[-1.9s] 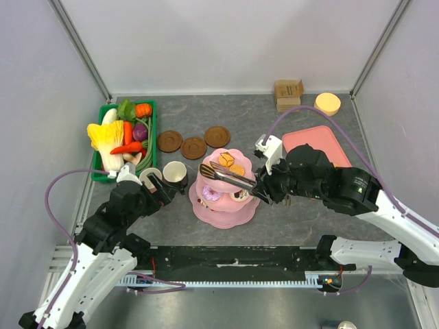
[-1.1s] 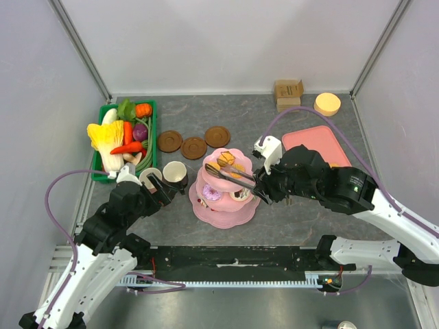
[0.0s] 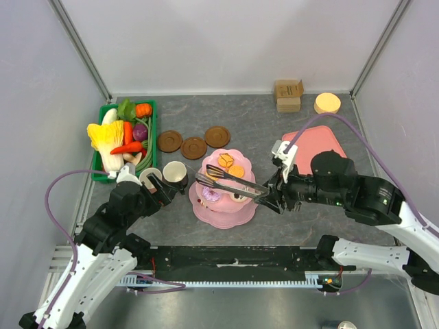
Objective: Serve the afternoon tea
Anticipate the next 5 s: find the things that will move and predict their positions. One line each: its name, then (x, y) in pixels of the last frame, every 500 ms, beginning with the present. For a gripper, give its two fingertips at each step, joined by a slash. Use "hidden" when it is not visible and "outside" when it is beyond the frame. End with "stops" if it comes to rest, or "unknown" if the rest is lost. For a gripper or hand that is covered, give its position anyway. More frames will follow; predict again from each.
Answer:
metal tongs: (244, 190) (259, 156) (305, 142) (329, 162) (332, 168) (331, 172) (330, 176) (329, 179) (327, 181) (329, 173) (309, 160)
robot's left gripper: (158, 201)/(176, 190) (161, 195)/(178, 184) (163, 187)/(180, 177) stops
robot's right gripper: (255, 199)/(261, 187) (258, 161)/(267, 154) (303, 133)/(315, 133) (326, 167)/(337, 170) (328, 171)/(342, 176) (325, 174)/(338, 179) (322, 177)/(337, 182) (322, 181)/(336, 185) (321, 184)/(333, 187) (324, 179)/(333, 181) (320, 152)/(329, 154)

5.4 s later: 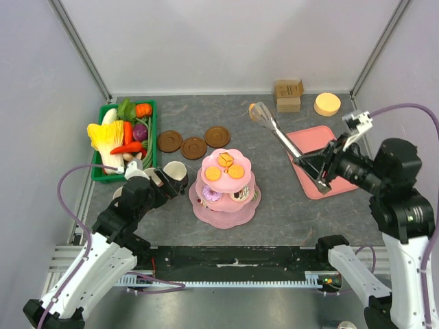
metal tongs: (289, 147) (274, 161) (260, 171) (254, 184) (260, 192) (265, 192) (267, 189) (269, 187) (279, 179) (304, 149) (294, 181)
round orange biscuit: (254, 112) (230, 130) (212, 149) (207, 167) (218, 177) (226, 179) (227, 180) (225, 183) stops
robot's left gripper: (162, 193)/(180, 183) (163, 194)/(181, 183) (162, 194)/(180, 183) (162, 194)/(180, 183) (162, 194)/(180, 183) (162, 195)/(180, 184) (161, 195)/(179, 184) (161, 195)/(179, 184) (161, 196)/(178, 185) (159, 197)/(176, 186) (156, 200)/(174, 189)
robot's right gripper: (296, 158)/(302, 154) (281, 171)/(284, 166) (272, 182)/(274, 176) (263, 195)/(265, 190) (268, 199)/(272, 195) (273, 197)/(278, 192) (273, 196)/(280, 189) (275, 195)/(282, 187) (289, 192)/(295, 181) (301, 153)/(312, 153) (293, 191)/(304, 191)

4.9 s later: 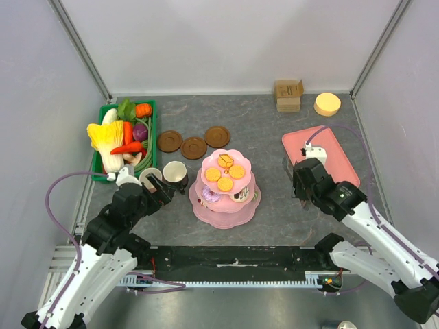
metal tongs: (296, 180) (287, 191) (287, 197) stops
black mug: (176, 176) (176, 176) (176, 176) (176, 176) (176, 176) (176, 176) (176, 175) (174, 162) (171, 133) (168, 121) (167, 124)
robot's left gripper: (156, 200)/(174, 188) (156, 201)/(174, 189) (157, 205)/(175, 192) (163, 203)/(181, 192) (171, 198)/(188, 191) (174, 193)/(185, 189) (176, 191)/(180, 190) (173, 170)/(176, 170) (171, 139)/(174, 139) (165, 133)/(168, 133) (164, 134)/(167, 134)
robot's right gripper: (294, 187)/(306, 187) (286, 197)/(301, 199) (282, 205)/(305, 209) (282, 197)/(304, 202) (281, 197)/(303, 201) (281, 195)/(302, 199) (280, 195)/(302, 199) (280, 195)/(302, 199) (283, 190)/(305, 195) stops

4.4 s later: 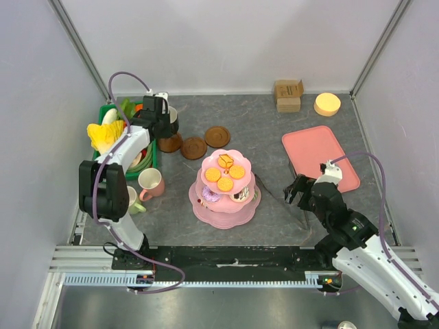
robot's left gripper: (166, 133)/(169, 133) (164, 134)/(167, 134) (164, 137)/(167, 137) (157, 137)/(171, 137) (151, 125)/(171, 124) (142, 175)/(161, 166) (138, 199)/(157, 187) (139, 192)/(157, 180) (145, 190)/(162, 177) (155, 192)/(172, 181) (167, 188)/(183, 178)
robot's right gripper: (285, 189)/(307, 194) (285, 189)/(306, 194) (285, 189)/(306, 194) (285, 189)/(306, 194) (285, 188)/(307, 193) (280, 190)/(300, 191) stops

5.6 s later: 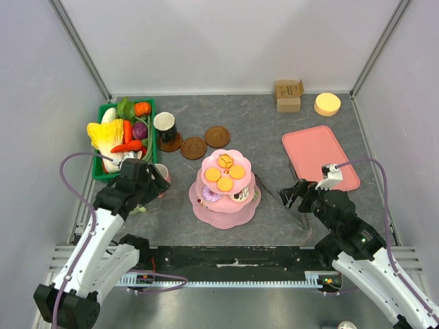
pink mug: (158, 179) (158, 179) (157, 178) (162, 157) (178, 133) (191, 126) (193, 135) (192, 139) stops
robot's left gripper: (153, 196)/(168, 185) (156, 194)/(166, 187) (159, 191)/(165, 188) (166, 185)/(167, 184) (173, 140)/(174, 140) (188, 139)/(189, 139) (189, 147)/(190, 147) (187, 150)/(190, 150) (179, 140)/(198, 143) (154, 155)/(176, 149) (134, 213)/(153, 194)

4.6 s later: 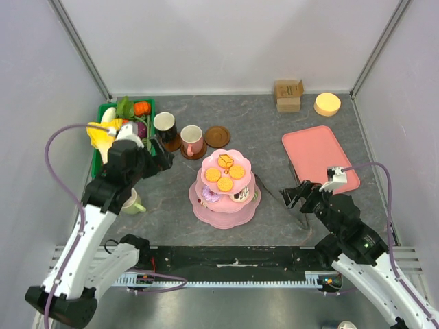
light green mug: (128, 201) (128, 201) hidden hidden (130, 197) (142, 174) (153, 150) (168, 127) (198, 105) (210, 101) (214, 114)
robot's left gripper: (151, 163)/(173, 155) (133, 215)/(151, 196) (131, 223)/(148, 204) (132, 216)/(141, 203) (133, 211)/(137, 206) (135, 206)/(135, 206) (133, 183)/(133, 183) (169, 135)/(169, 135) (188, 113)/(189, 113) (213, 109)/(213, 109) (212, 118)/(212, 118)
robot's right gripper: (281, 189)/(299, 190) (279, 190)/(296, 189) (278, 190)/(295, 189) (278, 191)/(295, 189) (278, 191)/(295, 190) (278, 190)/(296, 190) (280, 190)/(298, 189) (287, 186)/(305, 188) (292, 185)/(311, 189) stops

